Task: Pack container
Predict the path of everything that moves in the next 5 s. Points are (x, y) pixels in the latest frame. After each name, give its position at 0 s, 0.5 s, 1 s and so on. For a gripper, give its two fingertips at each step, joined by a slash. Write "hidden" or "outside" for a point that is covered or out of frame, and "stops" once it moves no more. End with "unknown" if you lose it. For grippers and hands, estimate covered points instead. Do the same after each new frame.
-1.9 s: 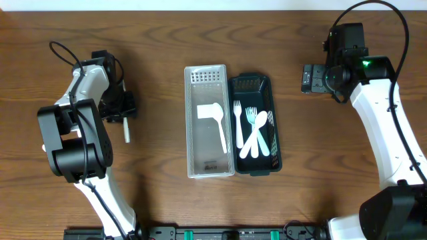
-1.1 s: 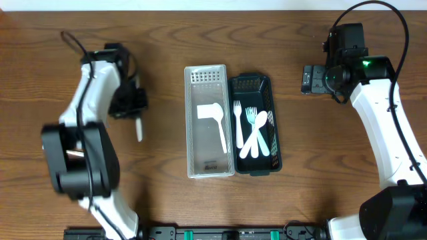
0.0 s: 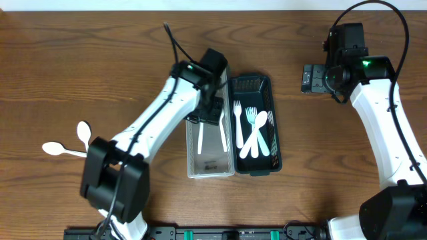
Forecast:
white plastic spoon: (69, 151) (69, 151) (69, 151) (69, 151) (75, 142) (85, 127) (95, 112) (179, 119) (207, 127) stops
robot's left gripper: (198, 116)/(214, 120) (86, 96)/(115, 86) (62, 163)/(78, 134) (65, 171)/(75, 143) (70, 162)/(76, 147) (75, 157)/(76, 157) (95, 108)/(96, 107) (186, 117)/(187, 117) (193, 119)/(212, 120) (108, 110)/(137, 100) (69, 150)/(95, 129)

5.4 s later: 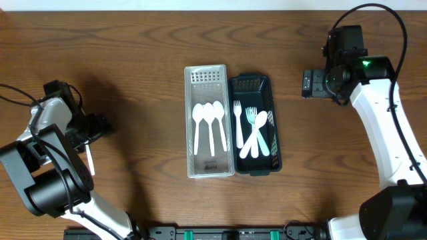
white plastic spoon: (87, 147) (108, 132) (129, 116) (151, 100) (182, 119) (214, 139) stops
robot's left gripper: (83, 150)/(109, 134) (93, 145)/(104, 138) (101, 142)/(102, 141) (150, 103)/(151, 103) (211, 107)/(212, 107) (185, 95)/(217, 99) (110, 40)/(147, 34) (88, 51)/(128, 43) (94, 117)/(133, 109) (92, 123)/(131, 115) (96, 131)/(134, 124)
robot's right gripper: (308, 87)/(342, 89) (309, 87)/(343, 89) (309, 87)/(343, 89) (309, 84)/(343, 86) (309, 83)/(343, 86) (308, 70)/(344, 73) (309, 31)/(346, 29) (327, 46)/(367, 50) (331, 126)/(370, 132) (327, 151)/(366, 156) (324, 168)/(362, 173)

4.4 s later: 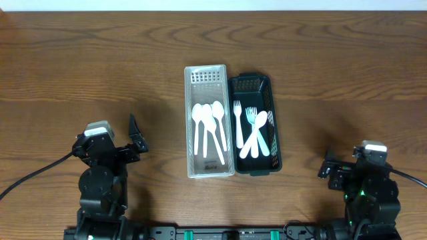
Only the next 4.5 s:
robot's left gripper: (92, 123)/(131, 115) (95, 128)/(133, 120) (102, 148)/(139, 142) (105, 165)/(140, 160) (105, 166)/(141, 161) (105, 166)/(141, 161) (101, 157)/(138, 151) (105, 137)/(142, 133) (101, 138)/(138, 133) (101, 138)/(138, 133)
robot's right gripper: (329, 146)/(368, 152) (324, 168)/(362, 173) (319, 142)/(358, 142) (311, 134)/(350, 132) stops

